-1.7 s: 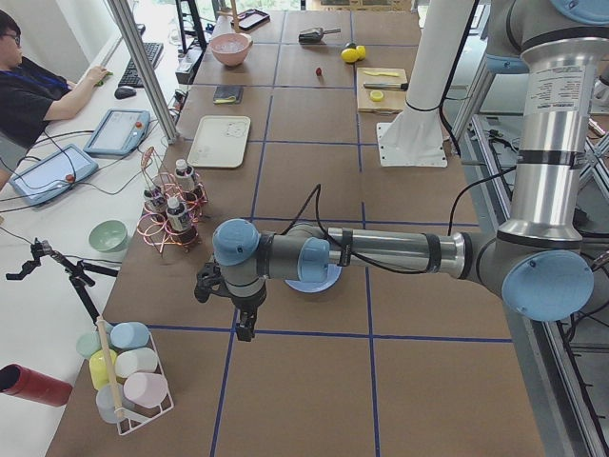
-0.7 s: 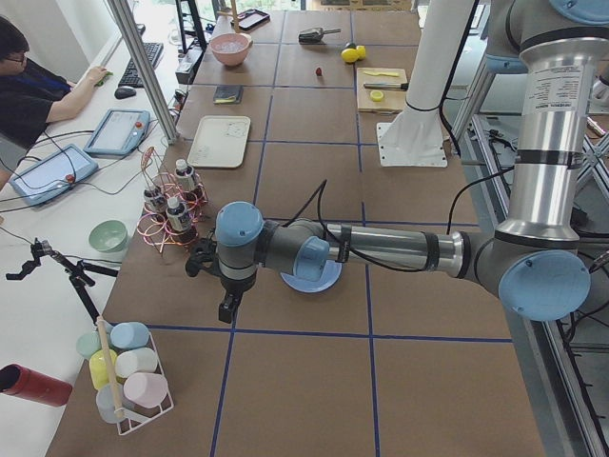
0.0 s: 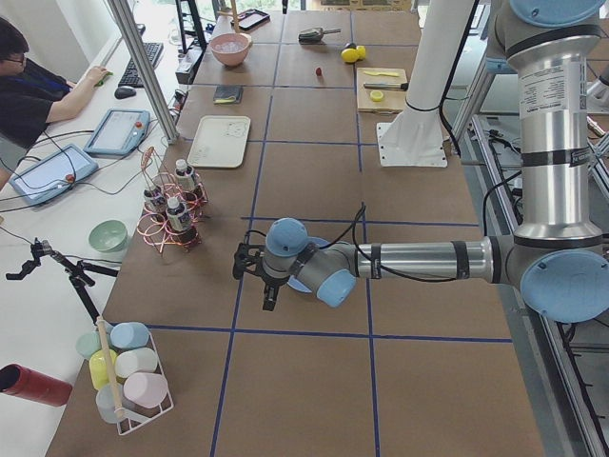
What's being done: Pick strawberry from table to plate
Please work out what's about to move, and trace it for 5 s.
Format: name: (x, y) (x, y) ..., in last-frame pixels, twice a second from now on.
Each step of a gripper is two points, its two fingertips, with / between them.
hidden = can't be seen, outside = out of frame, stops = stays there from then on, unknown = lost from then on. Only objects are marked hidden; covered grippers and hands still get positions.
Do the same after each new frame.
blue plate: (310, 265) (310, 265) (310, 265) (310, 265) (310, 265) (310, 265) (312, 257) (304, 231) (290, 190) (290, 154) (294, 132)
robot's left gripper: (265, 303)/(271, 274) (292, 308)/(295, 278) (303, 305)/(303, 277) (309, 304)/(308, 279) (310, 303)/(309, 284) (310, 300)/(310, 288) (310, 289)/(310, 287) (310, 262)/(310, 260) (280, 202)/(280, 201) (289, 156)/(288, 155) (306, 146)/(306, 145)
robot's right gripper: (286, 12)/(287, 7) (283, 20)/(286, 15) (284, 20)/(286, 16) (284, 21)/(287, 16) (284, 21)/(287, 16) (284, 21)/(286, 16) (284, 20)/(286, 15) (285, 20)/(288, 16) (286, 29)/(288, 22) (288, 46)/(291, 40) (299, 57)/(300, 50)

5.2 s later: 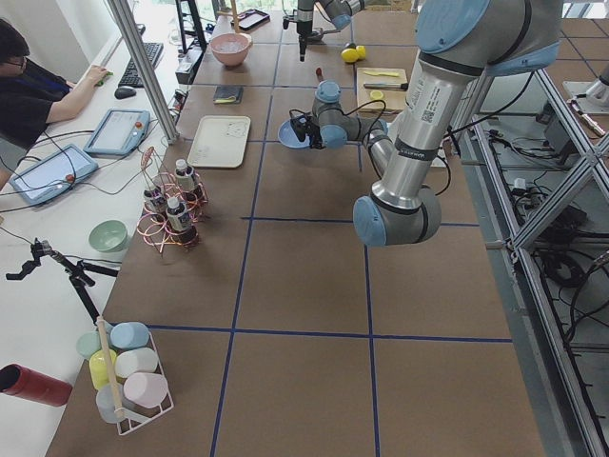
blue plate: (301, 133) (307, 135) (311, 136) stops
red strawberry: (319, 71) (319, 71) (319, 71) (319, 71) hidden hidden hidden (316, 68) (309, 71) (306, 87) (310, 115)
robot's left gripper: (312, 148)/(312, 147) (323, 150)/(322, 149) (323, 149)/(317, 136) (309, 149)/(302, 130) (302, 149)/(296, 129) (301, 150)/(295, 130) (300, 150)/(294, 130) (294, 150)/(288, 130) (274, 165)/(272, 144) (258, 195)/(261, 174) (244, 222)/(251, 201)
robot's right gripper: (302, 60)/(303, 52) (307, 62)/(307, 54) (310, 69)/(310, 60) (312, 71)/(312, 62) (318, 73)/(317, 64) (319, 73)/(319, 66) (318, 72)/(318, 69) (317, 70)/(317, 67) (308, 66)/(308, 63) (305, 88)/(305, 84) (309, 116)/(309, 112)

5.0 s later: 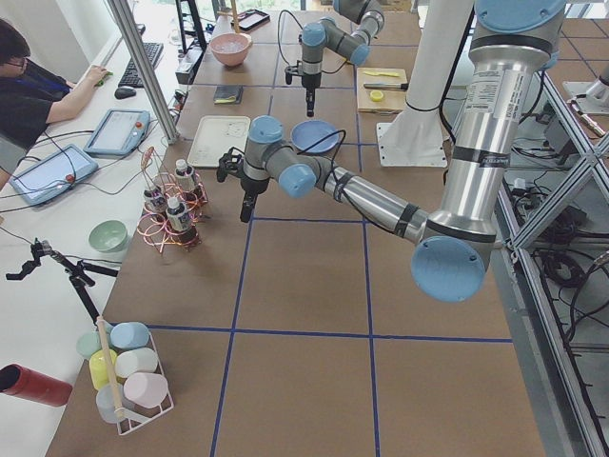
red strawberry: (310, 114) (311, 126) (311, 133) (311, 136) stops
robot's left gripper: (245, 221)/(252, 200) (239, 235)/(247, 213) (234, 249)/(244, 226) (234, 265)/(245, 242) (239, 272)/(249, 248) (245, 279)/(255, 254) (254, 287)/(264, 260) (254, 305)/(265, 275) (255, 316)/(264, 284) (255, 325)/(263, 291) (255, 325)/(263, 291)
robot's right gripper: (309, 115)/(309, 110) (310, 130)/(309, 125) (310, 133)/(309, 128) (309, 135)/(309, 131) (310, 137)/(310, 128) (303, 117)/(304, 105) (288, 69)/(287, 57) (285, 31)/(281, 21) (294, 8)/(291, 1) (300, 3)/outside (303, 7)/(301, 0)

